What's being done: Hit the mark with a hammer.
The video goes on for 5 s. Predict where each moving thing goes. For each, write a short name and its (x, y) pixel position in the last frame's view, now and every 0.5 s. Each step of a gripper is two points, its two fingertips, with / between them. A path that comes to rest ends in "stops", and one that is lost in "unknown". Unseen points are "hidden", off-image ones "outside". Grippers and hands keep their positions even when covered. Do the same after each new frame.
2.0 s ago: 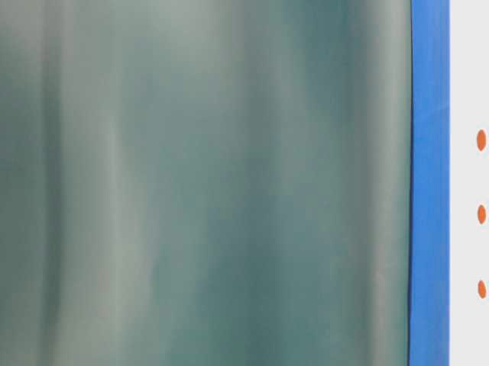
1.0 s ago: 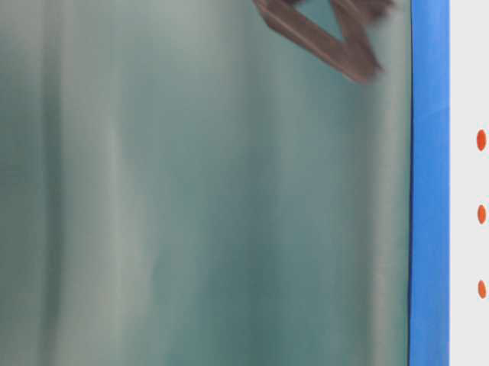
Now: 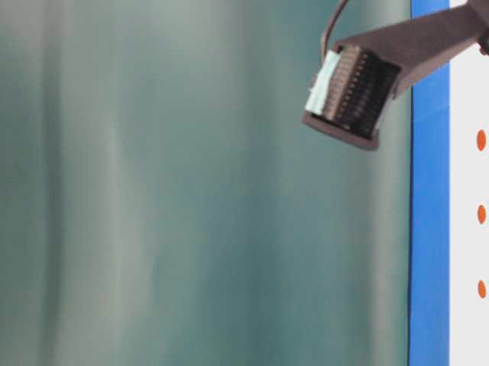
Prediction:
wooden hammer: hidden hidden hidden (390, 259) (365, 242) (331, 229) (279, 244) (265, 244) stops
robot's left gripper: outside outside outside outside outside outside outside outside outside outside (201, 334)/(141, 352)
robot's right gripper: outside outside outside (419, 152)/(418, 154) (366, 176)/(365, 176) (342, 185)/(341, 183) (285, 208)/(276, 208) (268, 211)/(256, 212) stops

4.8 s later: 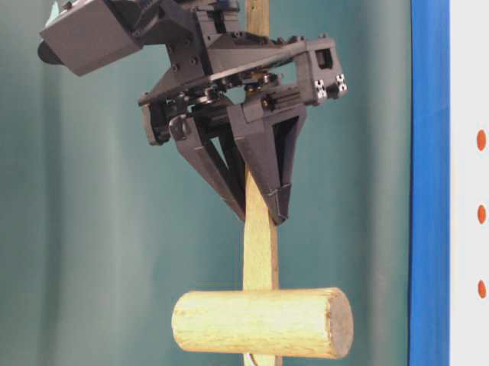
wooden hammer: (261, 244) (261, 244) (263, 245) (267, 246) (284, 249) (304, 254) (309, 257) (305, 259) (298, 260) (291, 260) (284, 221)
robot's left gripper: outside (208, 296)/(151, 304) (200, 293)/(168, 296) (200, 292)/(168, 295) (198, 296)/(170, 300) (208, 306)/(210, 317) (208, 308)/(209, 320) (207, 308)/(208, 322) (189, 313)/(189, 327) (189, 316)/(188, 331) (177, 342)/outside
robot's right gripper: (267, 211)/(256, 212) (267, 212)/(256, 212) (268, 211)/(256, 212) (274, 211)/(262, 212) (311, 201)/(243, 210) (255, 181)/(232, 183) (316, 190)/(291, 186) (330, 217)/(309, 209) (321, 213)/(318, 212) (317, 214)/(314, 213) (301, 151)/(300, 150)

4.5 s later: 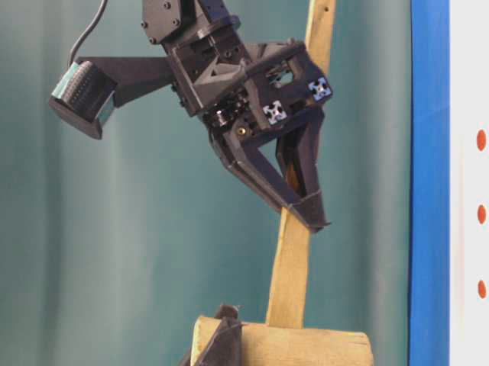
wooden hammer: (291, 262) (284, 223) (278, 184) (275, 172) (276, 199) (306, 210) (387, 217) (343, 183) (312, 147) (379, 150) (346, 129)
robot's left gripper: (189, 316)/(188, 330) (177, 340)/outside outside outside outside outside stops
robot's right gripper: (317, 214)/(314, 213) (302, 154)/(301, 153) (272, 103)/(272, 102) (282, 124)/(281, 123) (283, 160)/(283, 158) (328, 172)/(326, 170) (433, 170)/(430, 167) (318, 113)/(318, 111) (302, 86)/(303, 84) (466, 95)/(463, 94) (346, 81)/(346, 80)

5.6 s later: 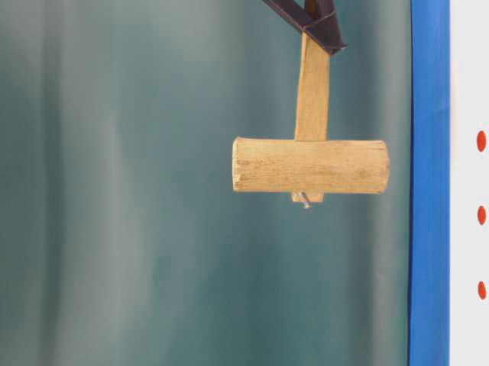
wooden hammer: (313, 100) (400, 92) (370, 92) (317, 110) (315, 185) (317, 215) (319, 233) (319, 233) (318, 233) (318, 233) (325, 236)
robot's left gripper: outside outside outside outside outside outside (223, 345)/outside (238, 273)/(242, 286) (249, 274)/(252, 282) stops
robot's right gripper: (322, 42)/(322, 42) (458, 24)/(455, 23) (359, 33)/(358, 32) (325, 36)/(325, 36) (323, 127)/(322, 126) (325, 180)/(325, 178) (327, 180)/(326, 178) (327, 180)/(326, 178) (326, 180)/(326, 178) (326, 181)/(326, 179) (313, 177)/(312, 167)

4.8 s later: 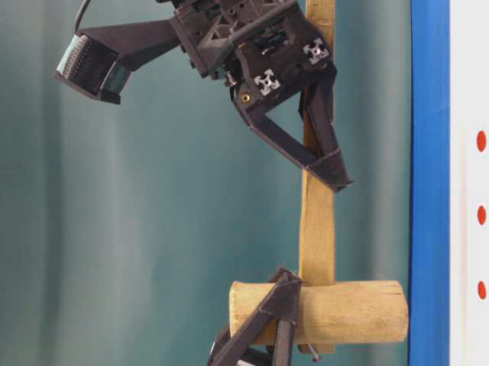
wooden hammer: (318, 233) (328, 241) (315, 247) (334, 253) (334, 258) (332, 256) (326, 236) (316, 179) (316, 166) (325, 166) (400, 211)
robot's left gripper: (250, 275)/(253, 281) (256, 286)/(253, 291) (276, 303)/(235, 293) (293, 312)/(248, 298) (292, 314)/(246, 301) (289, 311)/(243, 298) (287, 316)/(208, 298) outside outside outside outside
robot's right gripper: (326, 181)/(325, 178) (284, 144)/(288, 139) (272, 145)/(259, 144) (323, 179)/(284, 180) (362, 202)/(330, 200) (364, 196)/(357, 196) (347, 178)/(341, 179) (334, 97)/(329, 99) (333, 93)/(330, 94) (342, 82)/(340, 84) (430, 80)/(425, 83)

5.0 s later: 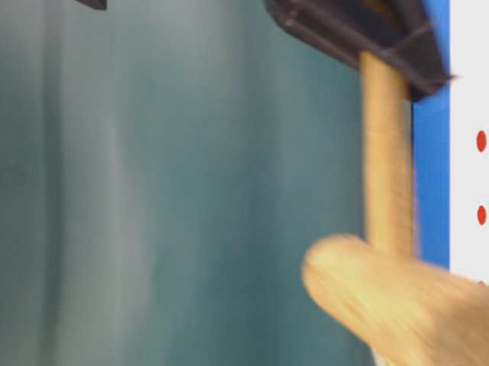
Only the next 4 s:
wooden hammer: (397, 210) (466, 255) hidden hidden hidden hidden hidden hidden hidden
robot's right gripper: (426, 79)/(421, 81) outside outside outside outside outside outside/(458, 121) (244, 27)/(255, 47) outside

